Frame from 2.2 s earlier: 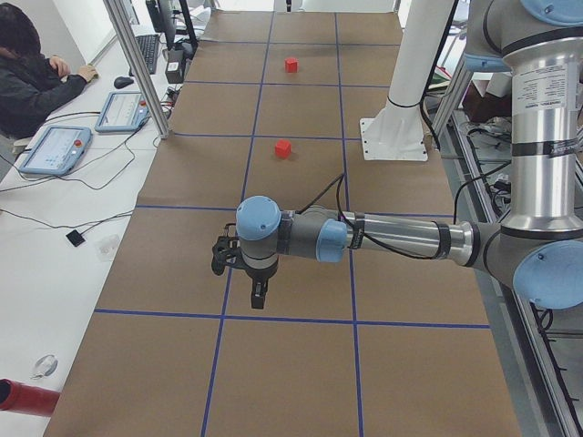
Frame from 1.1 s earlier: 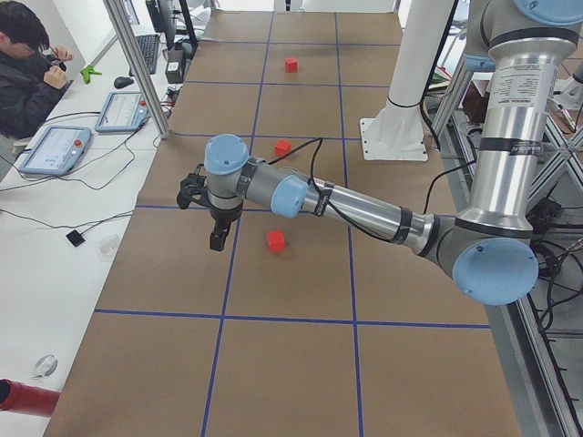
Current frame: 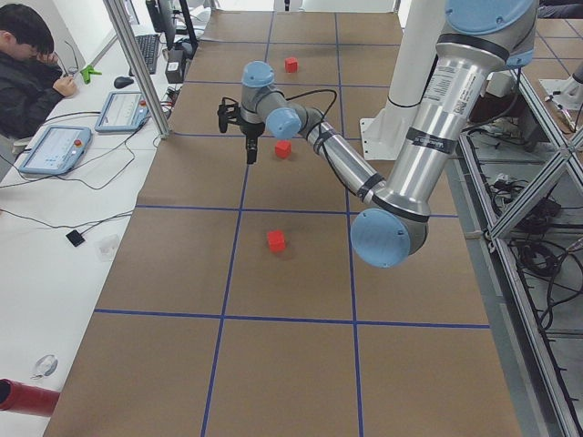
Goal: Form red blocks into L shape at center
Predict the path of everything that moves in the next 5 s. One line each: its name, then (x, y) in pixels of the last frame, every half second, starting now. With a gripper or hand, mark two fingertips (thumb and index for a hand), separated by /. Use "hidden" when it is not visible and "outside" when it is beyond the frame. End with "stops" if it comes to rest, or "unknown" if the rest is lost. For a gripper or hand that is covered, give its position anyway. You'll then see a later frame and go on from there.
red cube: (282, 148) (282, 148) (282, 148) (282, 148) (282, 148) (283, 149) (283, 149) (278, 138) (273, 129) stops
hand on the left: (47, 60)/(55, 57) (47, 59)/(53, 56) (46, 57)/(52, 54) (46, 56)/(51, 53) (46, 56)/(51, 53) (46, 57)/(51, 54) (46, 60)/(51, 56) (46, 60)/(51, 56) (44, 59)/(50, 55) (36, 53)/(40, 48) (28, 48)/(30, 42)
hand on the right: (66, 77)/(73, 77) (66, 77)/(73, 77) (66, 77)/(73, 77) (66, 77)/(73, 77) (66, 77)/(73, 77) (66, 77)/(73, 77) (66, 77)/(73, 77) (65, 77)/(72, 77) (63, 74)/(70, 74) (50, 58)/(55, 56) (37, 42)/(41, 38)
robot's left gripper: (260, 155)/(259, 136) (270, 140)/(273, 124) (268, 141)/(275, 126) (273, 146)/(280, 131) (275, 150)/(283, 135) (280, 153)/(287, 139) (280, 154)/(287, 142) (279, 145)/(283, 137) (272, 134)/(274, 125) stops

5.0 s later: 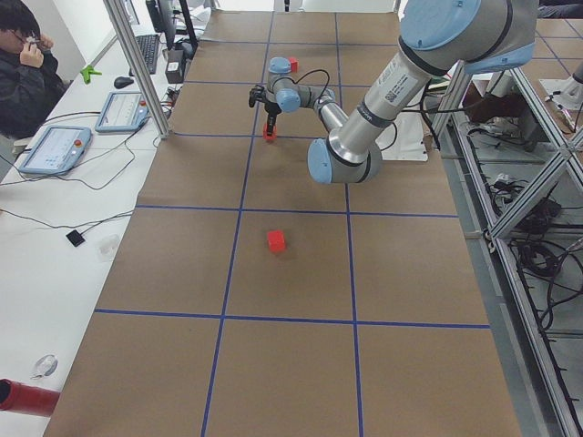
hand on the right: (36, 42)/(40, 37) (26, 40)/(26, 30) (16, 38)/(12, 23) (11, 39)/(11, 27) stops
robot's left gripper: (269, 136)/(271, 128) (269, 136)/(271, 126) (263, 130)/(266, 116) (250, 126)/(252, 110) (245, 145)/(248, 127) (245, 150)/(247, 132) (245, 151)/(247, 133) (245, 152)/(247, 134) (245, 152)/(247, 134) (245, 152)/(248, 134) (244, 159)/(247, 141)
robot's right gripper: (289, 12)/(289, 6) (289, 12)/(289, 5) (285, 9)/(284, 3) (284, 20)/(280, 14) (288, 42)/(282, 35) (294, 55)/(288, 48) (297, 62)/(290, 54) (298, 67)/(292, 59) (297, 70)/(292, 64) (296, 69)/(292, 64) (289, 63)/(286, 59)

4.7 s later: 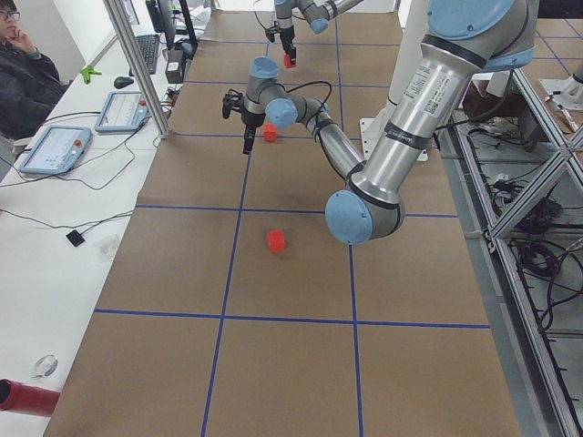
red cube: (289, 60) (290, 82) (291, 103) (292, 120) (289, 125) (286, 129) (284, 131) stops
robot's left gripper: (245, 153)/(248, 136) (240, 169)/(244, 151) (231, 197)/(237, 178) (229, 208)/(236, 189) stops
robot's right gripper: (294, 65)/(290, 61) (286, 69)/(283, 64) (291, 99)/(291, 93) (294, 127)/(294, 120) (291, 135)/(291, 128) (289, 136)/(289, 129) (286, 137)/(287, 130) stops

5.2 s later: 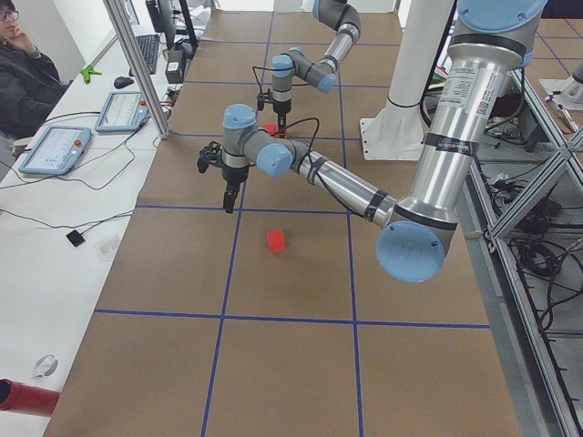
robot's left gripper: (229, 212)/(236, 192) (229, 212)/(236, 193) (229, 212)/(236, 193) (229, 212)/(236, 193) (234, 217)/(240, 196) (247, 232)/(249, 210) (264, 234)/(264, 213) (272, 241)/(273, 220) (273, 247)/(273, 226) (271, 252)/(271, 231) (272, 245)/(272, 232)
robot's right gripper: (283, 138)/(283, 131) (282, 138)/(283, 131) (282, 139)/(282, 126) (279, 135)/(280, 123) (274, 116)/(275, 104) (270, 94)/(271, 84) (270, 86)/(271, 76) stops

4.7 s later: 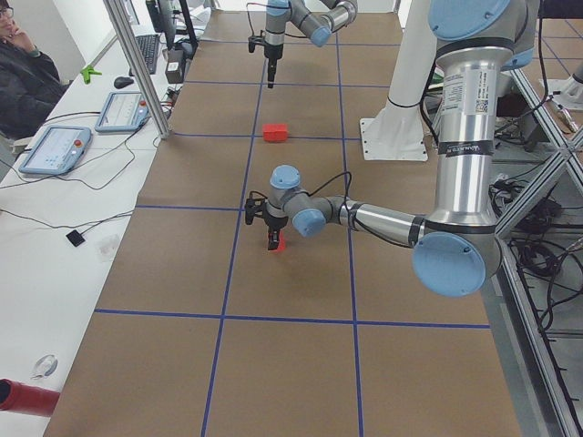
red cube: (277, 241) (279, 235) (273, 206) (267, 175) (262, 151) (262, 148) (262, 145) (263, 143) (265, 141) stops
robot's left gripper: (271, 250)/(271, 231) (273, 240)/(273, 228) (261, 214)/(258, 203) (258, 182)/(249, 174) (268, 154)/(257, 150) (261, 144)/(250, 142) (266, 147)/(254, 146) (269, 146)/(257, 147) (273, 143)/(261, 144) stops
robot's right gripper: (271, 88)/(273, 78) (271, 88)/(272, 77) (268, 77)/(268, 67) (271, 68)/(268, 58) stops

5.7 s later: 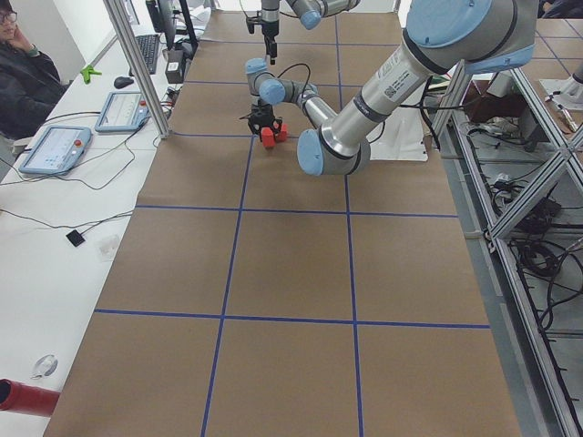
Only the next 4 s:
robot's left gripper: (275, 141)/(263, 141) (275, 140)/(263, 141) (275, 140)/(263, 141) (277, 140)/(262, 140) (278, 139)/(258, 140) (268, 139)/(248, 138) (257, 157)/(239, 151) (243, 185)/(233, 171) (222, 225)/(223, 206)
robot's right gripper: (274, 65)/(270, 56) (274, 65)/(270, 56) (274, 65)/(270, 56) (273, 65)/(270, 56) (273, 65)/(270, 56) (271, 62)/(268, 53) (267, 57)/(264, 46) (264, 53)/(262, 42) (260, 37)/(260, 26)

